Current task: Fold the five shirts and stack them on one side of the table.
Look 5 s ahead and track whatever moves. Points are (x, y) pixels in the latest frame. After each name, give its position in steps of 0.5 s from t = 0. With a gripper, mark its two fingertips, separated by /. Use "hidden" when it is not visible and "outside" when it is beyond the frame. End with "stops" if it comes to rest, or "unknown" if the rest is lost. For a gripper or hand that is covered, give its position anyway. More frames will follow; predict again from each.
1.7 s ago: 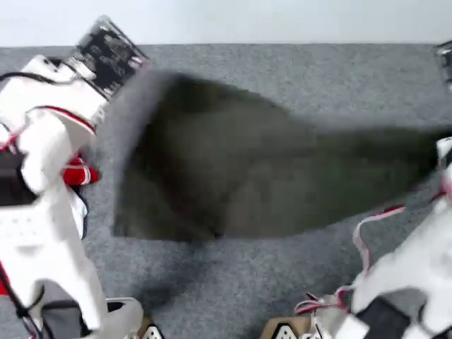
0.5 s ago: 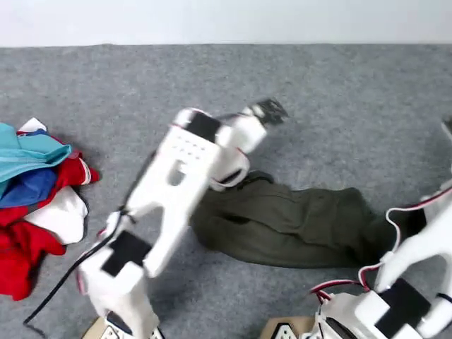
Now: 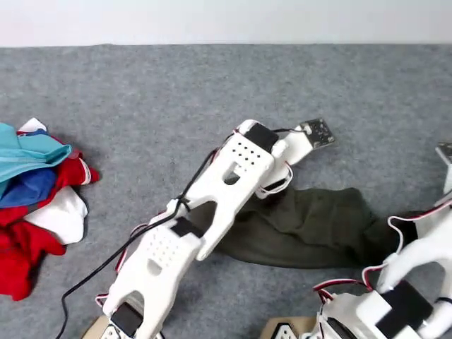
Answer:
dark green T-shirt: (300, 227) (294, 221) (295, 220) (299, 221) (279, 189) (244, 145) (227, 148) stops
left gripper: (272, 194)/(261, 201) (211, 140)/(202, 147) (239, 154)/(226, 161) (272, 179)/(263, 184) (227, 130)/(222, 134) (130, 108)/(125, 112) (121, 102)/(103, 108) (114, 100)/(96, 105) stops
right gripper: (420, 220)/(424, 224) (400, 172)/(404, 176) (407, 166)/(411, 170) (423, 185)/(427, 189) (405, 153)/(409, 157) (345, 95)/(350, 99) (342, 93)/(359, 90) (330, 143)/(347, 141) (315, 140)/(331, 137) (299, 136)/(316, 133) (284, 132)/(301, 130)

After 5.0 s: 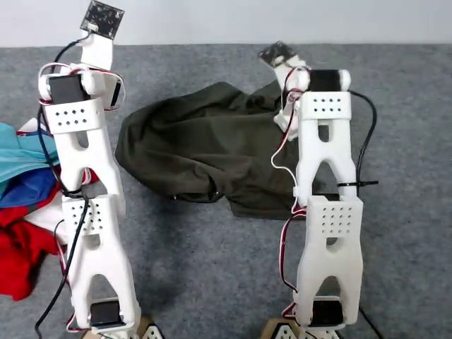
dark green T-shirt: (227, 148) (227, 148) (227, 148) (227, 148) (227, 148) (227, 146) (225, 144) (238, 145) (256, 152) (259, 155) (267, 140)
left gripper: (114, 100)/(96, 105) (117, 100)/(99, 105) (123, 101)/(105, 107) (127, 102)/(109, 107) (127, 102)/(109, 107) (130, 107)/(112, 112) (127, 105)/(109, 111) (153, 119)/(134, 123) (199, 163)/(180, 165) (202, 196)/(192, 197) (182, 142)/(176, 145)
right gripper: (284, 132)/(301, 130) (289, 185)/(306, 182) (291, 218)/(308, 213) (296, 222)/(314, 216) (294, 217)/(309, 213) (291, 213)/(297, 211) (296, 186)/(302, 186) (340, 165)/(346, 168) (389, 162)/(394, 166) (395, 163)/(400, 167) (396, 157)/(401, 162)

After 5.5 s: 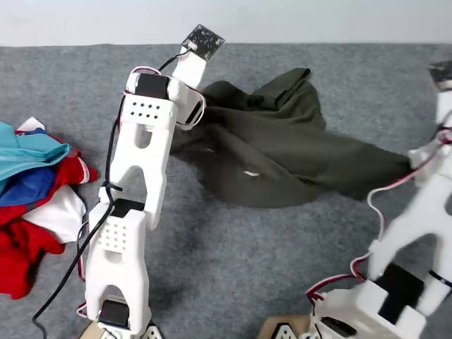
dark green T-shirt: (277, 145) (302, 155) (298, 155) (296, 154) (293, 145) (287, 142) (284, 164) (284, 171) stops
left gripper: (194, 119)/(177, 123) (218, 141)/(201, 142) (241, 164)/(226, 165) (246, 168)/(238, 170) (229, 136)/(224, 139) (195, 140)/(189, 143) (186, 238)/(175, 238) (203, 248)/(183, 238) (239, 264)/(225, 253) (238, 266)/(228, 262) (239, 253)/(233, 251)
right gripper: (413, 165)/(418, 169) (448, 177)/(451, 182) (442, 178)/(446, 182) (439, 178)/(444, 182) (439, 178)/(444, 182) (435, 179)/(440, 183) (431, 183)/(435, 187) stops

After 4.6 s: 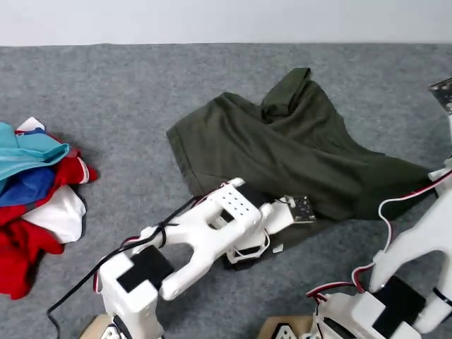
dark green T-shirt: (284, 171) (284, 169) (265, 146) (215, 127) (206, 128) (250, 135) (258, 125) (260, 147) (260, 186) (237, 211) (237, 179)
left gripper: (237, 267)/(228, 264) (239, 250)/(234, 248) (179, 152)/(173, 152) (99, 56)/(93, 57) (65, 28)/(59, 29) (91, 54)/(85, 57) (52, 50)/(45, 53) (17, 62)/(12, 67) (3, 97)/(0, 103) (21, 114)/(16, 119) (92, 94)/(84, 95)
right gripper: (432, 182)/(437, 186) (432, 182)/(437, 186) (396, 159)/(402, 163) (365, 120)/(371, 123) (381, 74)/(388, 75) (416, 25)/(422, 23) outside outside outside outside (358, 66)/(365, 65)

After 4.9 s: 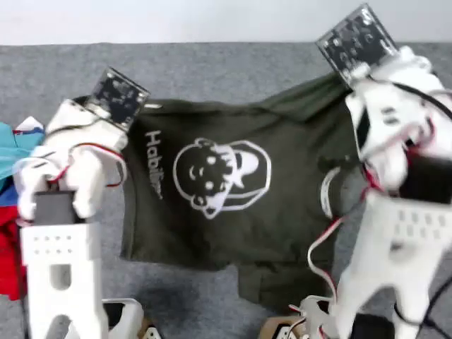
dark green T-shirt: (238, 183) (233, 165) (229, 147) (227, 147) (229, 169) (231, 177) stops
left gripper: (90, 99)/(82, 100) (101, 74)/(93, 75) (113, 50)/(104, 50) (125, 60)/(118, 60) (134, 114)/(128, 115) (132, 143)/(123, 144) (126, 152)/(113, 150) (121, 161)/(104, 157) (111, 145)/(93, 143) (149, 145)/(133, 146) (141, 133)/(132, 136)
right gripper: (363, 71)/(369, 71) (340, 45)/(346, 45) (317, 20)/(323, 19) (302, 32)/(308, 32) (305, 96)/(311, 98) (314, 139)/(321, 143) (320, 164)/(331, 169) (326, 189)/(341, 195) (327, 155)/(344, 157) (291, 146)/(308, 144) (309, 133)/(318, 132)

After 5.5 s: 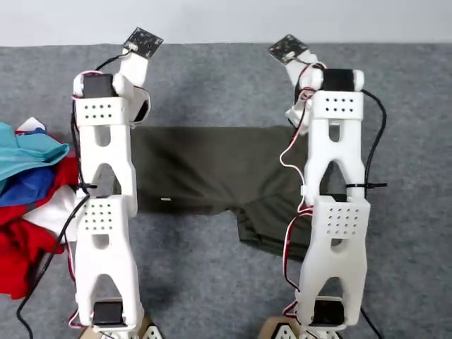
dark green T-shirt: (231, 179) (231, 179) (231, 179) (231, 179) (231, 179) (230, 177) (225, 171) (222, 168) stops
left gripper: (142, 120)/(126, 125) (191, 132)/(174, 135) (290, 203)/(275, 198) (293, 229)/(280, 226) (296, 255)/(284, 255) (299, 243)/(292, 243) (297, 209)/(290, 209) (282, 181)/(275, 181) (273, 165)/(266, 165) (271, 155)/(260, 154) (269, 148)/(255, 145)
right gripper: (292, 124)/(310, 122) (349, 85)/(367, 83) (441, 158)/(451, 162) outside outside outside outside outside outside outside outside

